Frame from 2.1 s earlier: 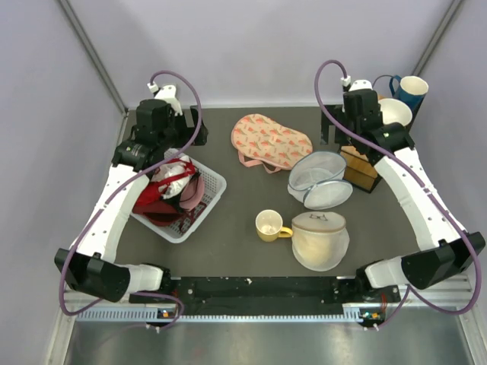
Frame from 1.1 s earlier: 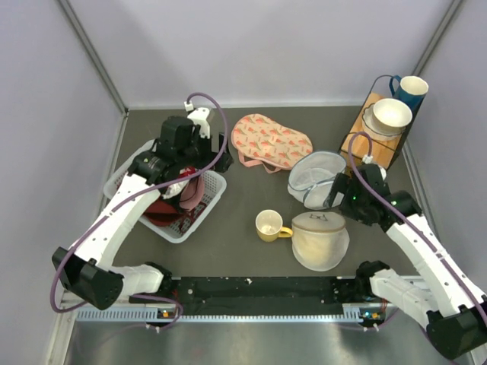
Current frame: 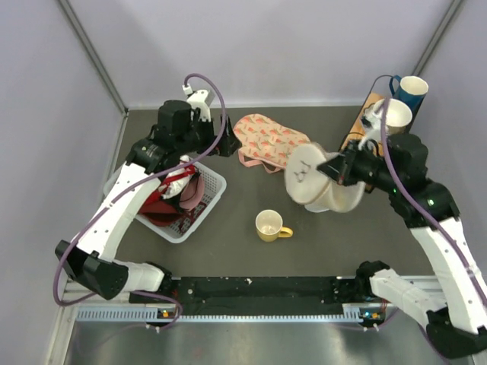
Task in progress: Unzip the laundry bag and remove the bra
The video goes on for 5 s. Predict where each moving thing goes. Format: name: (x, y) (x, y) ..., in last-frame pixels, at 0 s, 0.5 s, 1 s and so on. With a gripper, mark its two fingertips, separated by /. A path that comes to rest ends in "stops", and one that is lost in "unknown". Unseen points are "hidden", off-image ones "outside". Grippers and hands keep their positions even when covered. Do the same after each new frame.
cream mesh laundry bag with bra logo: (323, 178) (281, 184) (264, 189) (252, 169) (236, 153) (243, 148) (253, 142) (250, 152) (248, 153) (240, 145) (238, 147)
robot's left gripper: (216, 141)/(241, 144) (227, 138)/(240, 153) (256, 161)/(257, 162) (244, 135)/(244, 135) (222, 132)/(222, 132) (217, 137)/(218, 137) (192, 136)/(209, 126) (226, 154)/(234, 149) (237, 153)/(237, 153) (234, 141)/(234, 141) (234, 141)/(234, 141)
robot's right gripper: (318, 166)/(318, 166) (282, 167)/(282, 167) (275, 173)/(275, 173) (283, 140)/(297, 139) (259, 162)/(272, 172) (251, 149)/(251, 149) (260, 134)/(260, 134) (261, 143)/(261, 143) (260, 135)/(267, 139) (261, 155)/(275, 149) (251, 174)/(259, 170)

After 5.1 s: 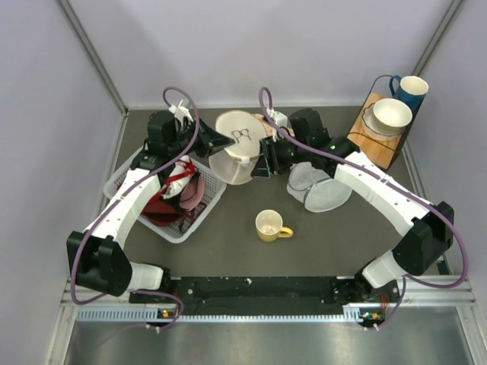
cream mesh laundry bag with bra logo: (238, 147) (235, 148) (236, 146) (239, 144) (236, 145) (236, 146) (243, 147) (252, 148) (258, 148) (279, 150) (278, 143)
robot's left gripper: (234, 141)/(234, 141) (234, 141)/(234, 141) (233, 139)/(233, 139) (235, 140)/(235, 140) (234, 140)/(234, 140) (233, 141)/(233, 141) (239, 143)/(239, 143) (245, 143)/(245, 143) (249, 141)/(252, 139) (234, 155)/(249, 142) (253, 165)/(263, 146)
robot's right gripper: (251, 174)/(258, 171) (252, 170)/(254, 169) (265, 166)/(265, 166) (270, 170)/(282, 166) (243, 169)/(252, 164) (247, 166)/(247, 166) (281, 159)/(281, 159) (279, 150)/(295, 150) (274, 140)/(274, 140) (284, 138)/(284, 138) (285, 131)/(285, 131)

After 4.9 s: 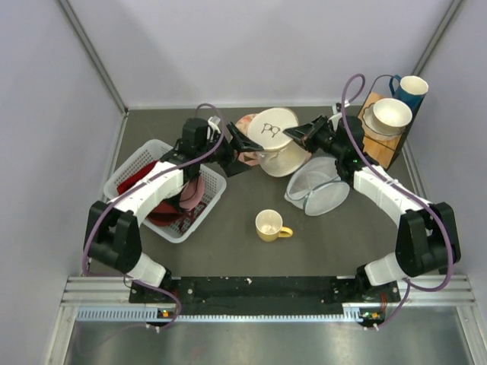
cream mesh laundry bag with bra logo: (279, 142) (276, 148) (264, 156) (257, 156) (257, 156) (255, 156) (255, 155) (254, 153) (254, 152) (256, 151) (254, 146)
robot's left gripper: (251, 166)/(262, 148) (262, 151)/(262, 151) (260, 148)/(260, 148) (257, 147)/(257, 147) (257, 148)/(257, 148) (257, 148)/(257, 148) (257, 146)/(257, 146) (254, 146)/(254, 146) (251, 142)/(251, 142) (253, 144)/(253, 144) (256, 136)/(256, 136)
robot's right gripper: (285, 131)/(285, 131) (283, 138)/(284, 139) (277, 147)/(287, 148) (268, 166)/(279, 166) (267, 171)/(274, 170) (263, 168)/(274, 167) (265, 164)/(272, 163) (275, 163)/(275, 163) (278, 167)/(294, 167) (274, 137)/(287, 140) (276, 140)/(276, 140)

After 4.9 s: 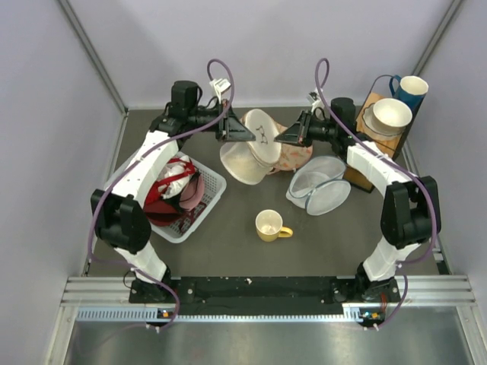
cream mesh laundry bag with bra logo: (251, 147) (269, 143) (266, 143) (275, 144) (270, 144) (264, 147) (250, 145) (246, 147) (243, 146) (244, 143) (248, 135)
robot's left gripper: (256, 138)/(256, 138) (230, 144)/(247, 131) (245, 164)/(255, 144) (251, 160)/(256, 138) (255, 158)/(260, 135) (257, 143)/(257, 143) (254, 131)/(254, 131) (250, 137)/(250, 137) (248, 137)/(248, 137) (246, 138)/(246, 138) (250, 130)/(250, 130)
robot's right gripper: (275, 140)/(275, 140) (280, 129)/(280, 129) (279, 129)/(279, 129) (278, 127)/(278, 127) (278, 127)/(278, 127) (278, 131)/(278, 131) (281, 139)/(293, 143) (253, 152)/(268, 154) (247, 150)/(266, 152) (267, 157)/(278, 158) (256, 151)/(268, 151)

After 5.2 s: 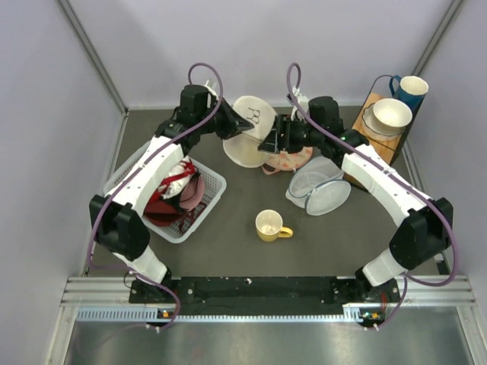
cream mesh laundry bag with bra logo: (250, 132) (250, 137) (250, 138) (261, 156) (262, 162) (262, 158) (262, 153) (259, 157) (255, 164) stops
robot's left gripper: (252, 126)/(252, 126) (254, 130)/(254, 130) (247, 129)/(247, 129) (244, 133)/(259, 123) (232, 153)/(248, 138) (244, 167)/(258, 148) (255, 154)/(255, 154) (251, 130)/(256, 124) (225, 146)/(242, 129) (241, 171)/(254, 150) (251, 158)/(251, 158)
robot's right gripper: (259, 148)/(270, 147) (257, 153)/(262, 152) (270, 153)/(270, 153) (263, 166)/(263, 166) (258, 161)/(258, 161) (258, 162)/(258, 162) (269, 168)/(269, 168) (274, 166)/(274, 166) (261, 162)/(261, 162) (260, 162)/(260, 162) (263, 165)/(263, 165)

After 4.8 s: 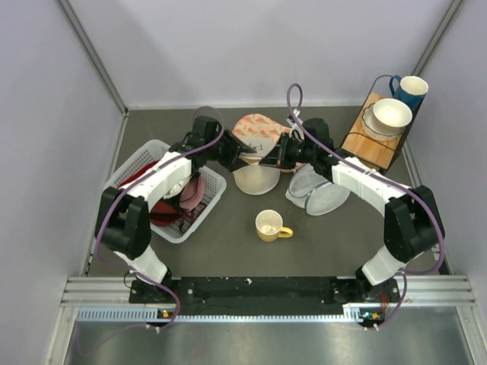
cream mesh laundry bag with bra logo: (256, 166) (258, 154) (257, 169) (257, 171) (259, 166) (254, 157) (250, 157) (252, 160) (254, 164) (254, 170) (248, 179)
yellow bra: (253, 169) hidden hidden hidden hidden hidden hidden hidden hidden hidden (243, 178)
robot's left gripper: (249, 162)/(255, 152) (255, 140)/(255, 140) (241, 138)/(257, 122) (236, 156)/(250, 138) (256, 154)/(256, 154) (246, 140)/(246, 140) (247, 138)/(247, 138) (250, 151)/(250, 151) (254, 152)/(254, 152) (256, 155)/(256, 155) (241, 152)/(259, 149)
robot's right gripper: (260, 163)/(260, 163) (281, 164)/(281, 164) (263, 165)/(263, 165) (262, 162)/(262, 162) (264, 164)/(264, 164) (281, 167)/(281, 167) (276, 163)/(289, 165) (270, 125)/(288, 131) (254, 134)/(271, 141) (262, 137)/(262, 137) (265, 135)/(265, 135)

